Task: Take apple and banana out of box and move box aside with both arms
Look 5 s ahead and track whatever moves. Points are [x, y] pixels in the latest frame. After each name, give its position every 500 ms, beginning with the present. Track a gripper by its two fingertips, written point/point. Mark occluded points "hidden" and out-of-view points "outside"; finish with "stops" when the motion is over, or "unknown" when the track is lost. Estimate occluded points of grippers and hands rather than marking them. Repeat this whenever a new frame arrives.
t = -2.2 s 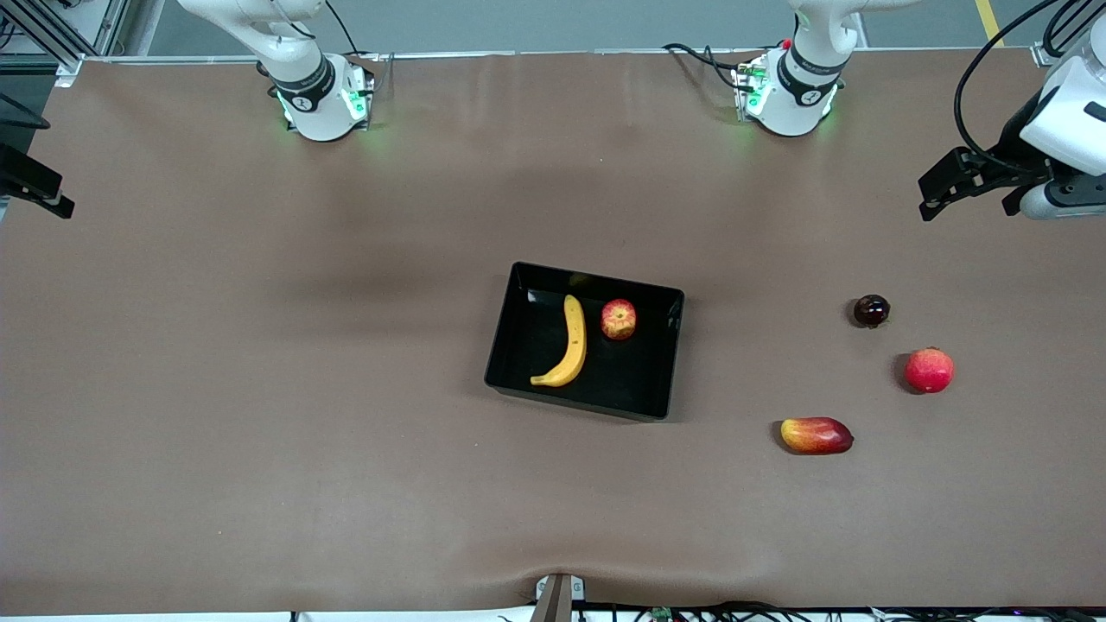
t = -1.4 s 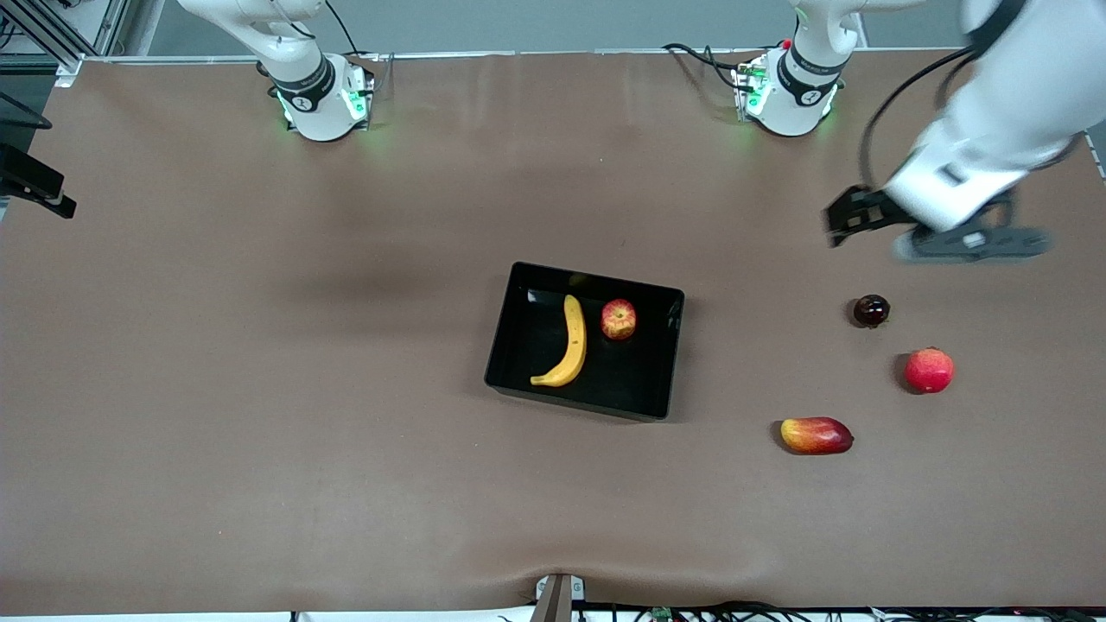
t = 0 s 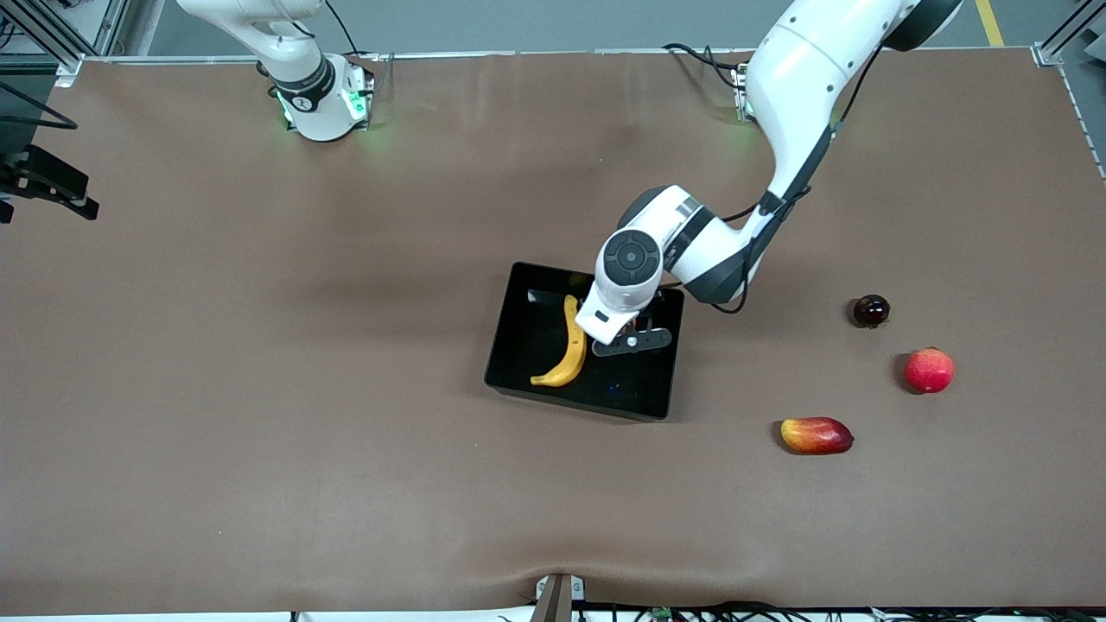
red-yellow apple: hidden [619, 320] [648, 315] [719, 317] [791, 337] [818, 345] stops
robot's left gripper: [595, 315]/[640, 307] [597, 319]/[634, 314] [601, 324]/[635, 320] [717, 327]/[757, 321] [783, 332]/[822, 330] [809, 342]/[843, 343] [803, 351]/[851, 353] [731, 350]/[784, 354] [588, 324]/[637, 332] [543, 332]/[588, 338] [537, 339]/[570, 344]
robot's right gripper: [14, 216]/[93, 213] [16, 213]/[95, 210] [31, 214]/[110, 209] [61, 220]/[141, 210] [52, 218]/[134, 209] [49, 220]/[131, 210] [48, 220]/[131, 210] [58, 235]/[140, 224] [54, 247]/[136, 237] [31, 258]/[116, 250] [51, 278]/[131, 270]

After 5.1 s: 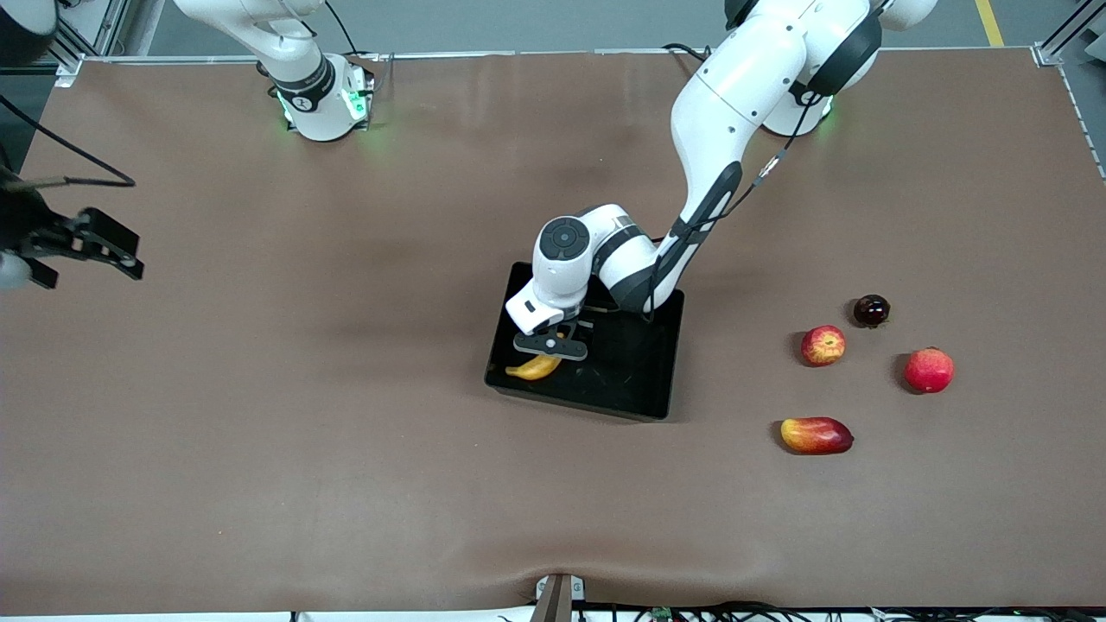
yellow banana: [551, 346] [551, 351] [626, 376] [718, 396] [811, 415] [894, 431] stops
black box: [584, 340] [584, 340] [584, 340] [584, 340] [584, 340] [585, 341] [579, 353] [486, 369] [330, 378] [236, 362] [224, 351]
robot's left gripper: [538, 339]/[568, 344] [550, 348]/[567, 351] [620, 356]/[641, 357] [776, 405]/[799, 405] [901, 427]/[923, 427] [884, 431]/[903, 430] [882, 425]/[912, 422] [912, 428]/[966, 423] [971, 377]/[1040, 371] [975, 293]/[1052, 286] [950, 250]/[1023, 245]
robot's right gripper: [56, 281]/[136, 273] [115, 312]/[184, 304] [241, 339]/[297, 332] [410, 312]/[461, 316] [460, 319]/[507, 327] [497, 310]/[519, 312] [508, 320]/[510, 320] [404, 336]/[406, 336] [239, 350]/[242, 351] [139, 336]/[141, 336] [159, 322]/[161, 322]

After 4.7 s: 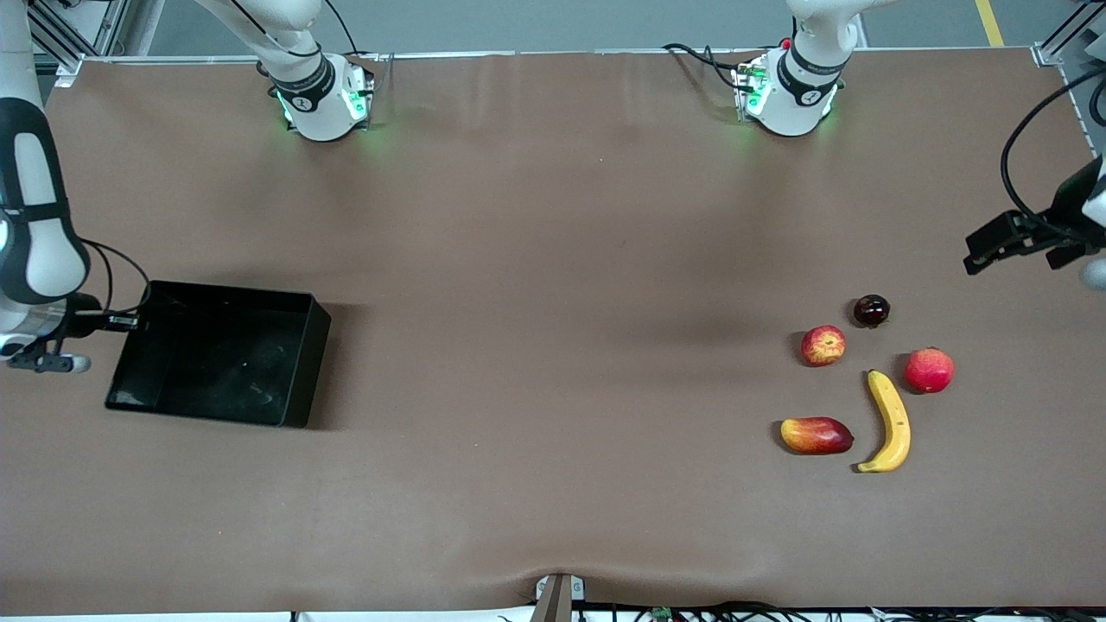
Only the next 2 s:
robot's left gripper: [969, 271]/[1045, 265] [939, 238]/[1011, 233] [933, 221]/[1004, 215] stops
robot's right gripper: [148, 328]/[150, 328] [157, 323]/[168, 323] [94, 360]/[138, 356] [76, 413]/[140, 395] [126, 349]/[191, 334]

